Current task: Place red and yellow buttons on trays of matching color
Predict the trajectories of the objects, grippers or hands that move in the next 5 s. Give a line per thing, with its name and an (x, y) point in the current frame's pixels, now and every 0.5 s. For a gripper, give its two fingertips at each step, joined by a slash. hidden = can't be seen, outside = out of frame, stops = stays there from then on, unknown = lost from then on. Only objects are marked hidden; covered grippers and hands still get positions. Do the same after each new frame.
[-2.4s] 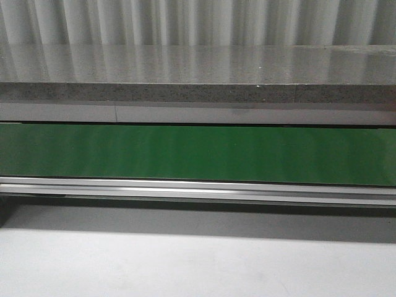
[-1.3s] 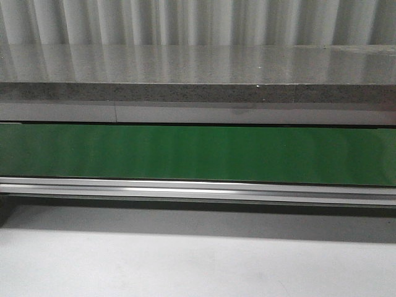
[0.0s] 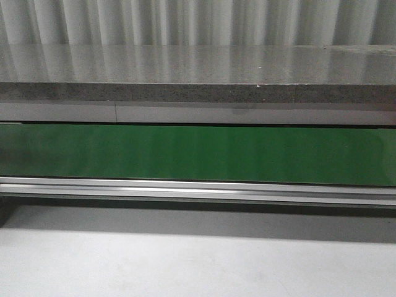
yellow push button: hidden hidden (9, 128) (31, 129) (56, 129) (80, 130) (105, 131) (130, 131) (156, 131) (181, 131) (207, 132)

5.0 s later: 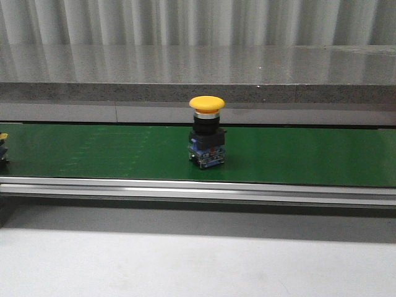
yellow push button: (207, 132) (232, 132) (258, 133) (283, 133) (309, 134) hidden hidden hidden hidden hidden hidden
red push button: (0, 137) (17, 138) (34, 138) (54, 138) (79, 139) (105, 139) (130, 140) (157, 140) (183, 141) (210, 141) (238, 142)
robot's right gripper: outside outside outside (364, 80)/outside (300, 118)/(333, 114) (311, 113)/(333, 111) outside outside outside outside outside

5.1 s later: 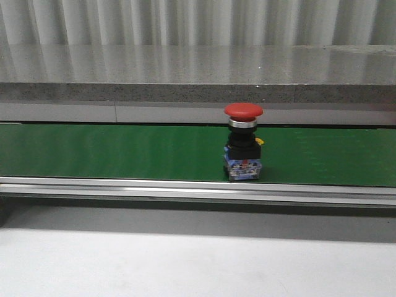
red push button: (243, 142) (272, 142) (302, 143) (330, 130) (358, 113) (380, 100) hidden hidden hidden hidden hidden
robot's right gripper: outside outside outside (358, 114)/outside (343, 120)/(366, 119) (394, 63)/outside outside outside outside outside outside

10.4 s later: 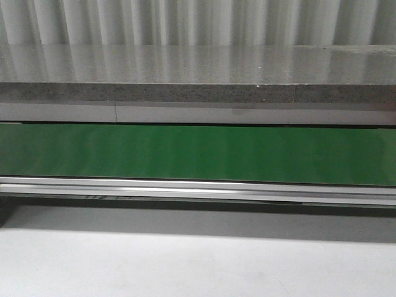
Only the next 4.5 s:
yellow push button: hidden hidden hidden hidden hidden hidden (6, 134) (24, 134) (48, 134) (73, 135)

